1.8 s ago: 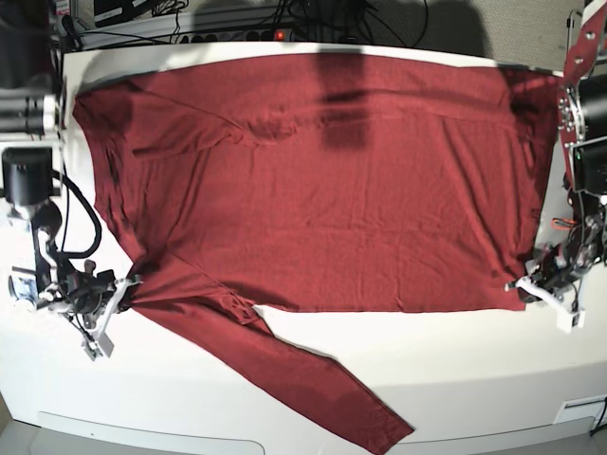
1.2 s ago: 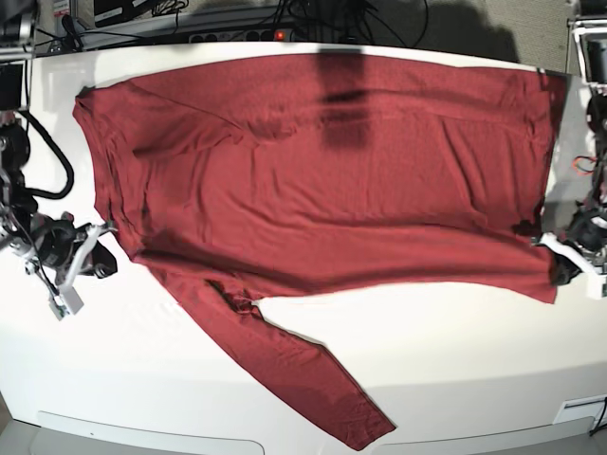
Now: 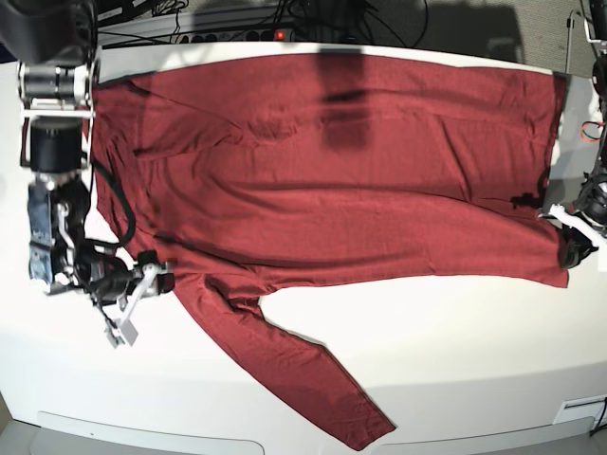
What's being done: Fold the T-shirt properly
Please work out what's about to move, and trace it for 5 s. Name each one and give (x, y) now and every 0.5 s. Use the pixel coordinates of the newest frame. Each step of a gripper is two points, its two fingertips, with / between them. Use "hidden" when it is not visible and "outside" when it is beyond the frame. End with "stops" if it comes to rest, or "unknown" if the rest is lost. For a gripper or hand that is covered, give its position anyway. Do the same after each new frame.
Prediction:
dark red long-sleeved T-shirt: (319, 187) (319, 187) (319, 187) (319, 187) (319, 187) (317, 182) (309, 161) (301, 151) (295, 145) stops
left gripper: (174, 286)/(156, 258) (165, 281)/(156, 256) (197, 294)/(193, 275) (193, 292)/(190, 278) (196, 324)/(193, 318) (171, 271)/(169, 265) (134, 241)/(133, 234) (121, 190)/(120, 184) (115, 157)/(114, 150) (122, 165)/(119, 156) (156, 234)/(142, 213)
right gripper: (564, 262)/(569, 266) (564, 262)/(569, 266) (564, 262)/(569, 266) (564, 262)/(569, 266) (564, 262)/(569, 266) (560, 252)/(564, 257) (572, 233)/(577, 238) (571, 199)/(576, 203) (569, 172)/(574, 176) (567, 163)/(574, 167) (563, 170)/(581, 175)

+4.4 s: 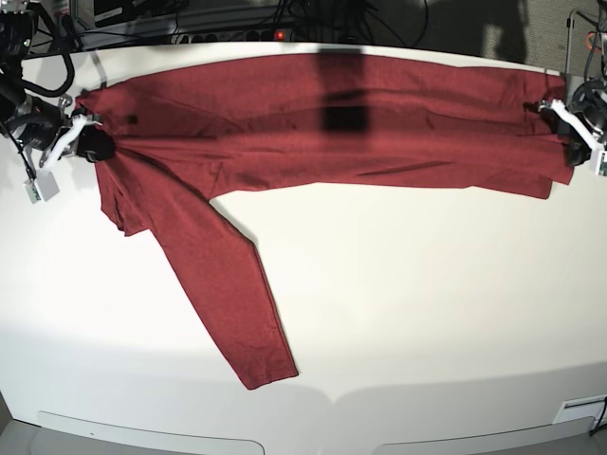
dark red long-sleeved T-shirt: (294, 143) (294, 143) (293, 143) (293, 143) (293, 143) (293, 143) (294, 143) (301, 140) (307, 137) (312, 134) (313, 132)
left gripper: (115, 152)/(114, 145) (149, 220)/(138, 202) (183, 289)/(161, 259) (193, 297)/(181, 271) (200, 302)/(194, 280) (214, 298)/(208, 282) (251, 297)/(247, 288) (330, 291)/(327, 283) (389, 249)/(386, 242) (434, 183)/(432, 175) (443, 132)/(440, 124)
right gripper: (567, 161)/(573, 165) (564, 169)/(580, 173) (561, 176)/(587, 182) (562, 179)/(588, 184) stops

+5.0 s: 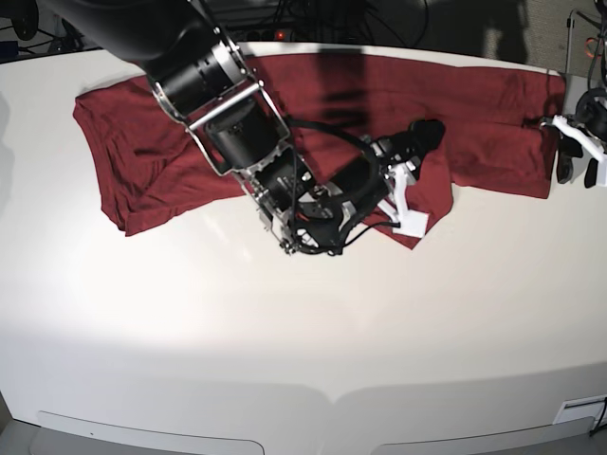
left gripper: (443, 132)/(440, 124) (456, 194)/(453, 184) (431, 253)/(427, 240) (274, 280)/(269, 268) (207, 254)/(204, 244) (198, 244)/(195, 235) stops
right gripper: (562, 181)/(588, 186) (561, 185)/(587, 191) (544, 194)/(571, 201) (462, 216)/(491, 229) (372, 222)/(404, 238) (356, 221)/(391, 236) (346, 227)/(383, 240) (354, 227)/(392, 236) (358, 217)/(417, 235) (358, 197)/(420, 214) (365, 201)/(398, 211)

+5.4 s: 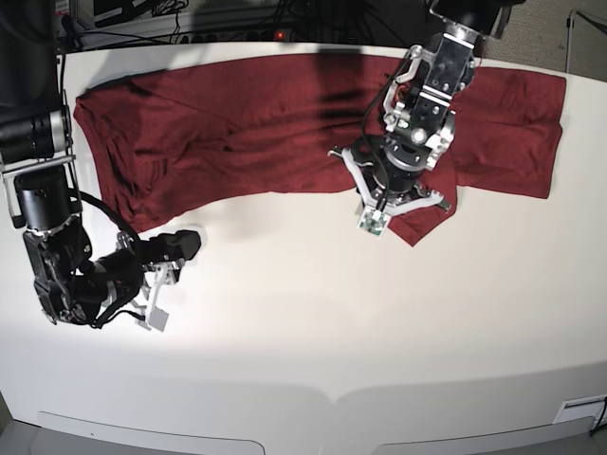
dark red long-sleeved T-shirt: (313, 132) (312, 131) (312, 130) (311, 129) (311, 129) (311, 129) (311, 129) (311, 129) (311, 129) (311, 129) (330, 130)
left gripper: (200, 244)/(196, 235) (202, 245)/(199, 236) (205, 246)/(201, 237) (207, 247)/(203, 237) (206, 244)/(202, 235) (205, 241)/(201, 232) (214, 236)/(210, 228) (266, 234)/(263, 225) (285, 216)/(282, 207) (285, 217)/(282, 208) (314, 218)/(310, 208)
right gripper: (372, 204)/(379, 208) (433, 191)/(440, 193) (494, 177)/(501, 179) (544, 168)/(553, 168) (552, 173)/(568, 172) (560, 177)/(583, 175) (563, 164)/(584, 165) (548, 142)/(551, 153) (545, 140)/(550, 150) (530, 145)/(535, 154) (544, 143)/(548, 152)

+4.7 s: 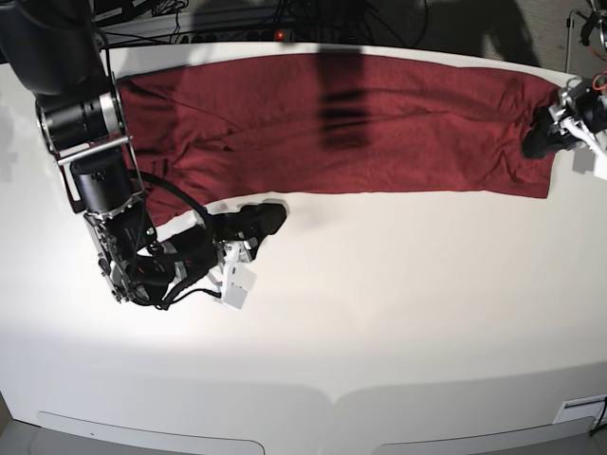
dark red long-sleeved T-shirt: (311, 129) (342, 131) (374, 132) (389, 133) (360, 134) (344, 134) (337, 135) stops
left gripper: (285, 217)/(282, 208) (333, 218)/(329, 209) (381, 220)/(377, 210) (402, 211)/(398, 202) (391, 211)/(387, 201) (389, 211)/(386, 202) (390, 211)/(386, 202) (388, 212)/(384, 202) (341, 235)/(338, 226) (267, 273)/(264, 265) (212, 301)/(209, 294)
right gripper: (524, 147)/(528, 155) (557, 141)/(562, 150) (591, 134)/(595, 144) (586, 132)/(591, 142) (530, 151)/(535, 159) (473, 151)/(477, 159) (431, 158)/(436, 166) (392, 155)/(397, 165) (391, 151)/(404, 162) (420, 154)/(446, 164) (442, 152)/(476, 160)

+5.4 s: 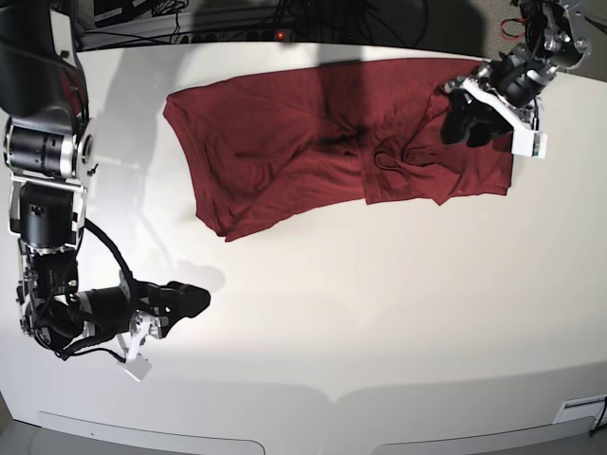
right gripper: (444, 139)/(472, 144) (451, 139)/(460, 143) (420, 105)/(426, 112) (356, 91)/(361, 98) (322, 100)/(341, 111) (372, 131)/(400, 139) (407, 147)/(435, 150) (394, 156)/(422, 159) (352, 175)/(380, 179) (362, 186)/(404, 187) (385, 195)/(445, 191)

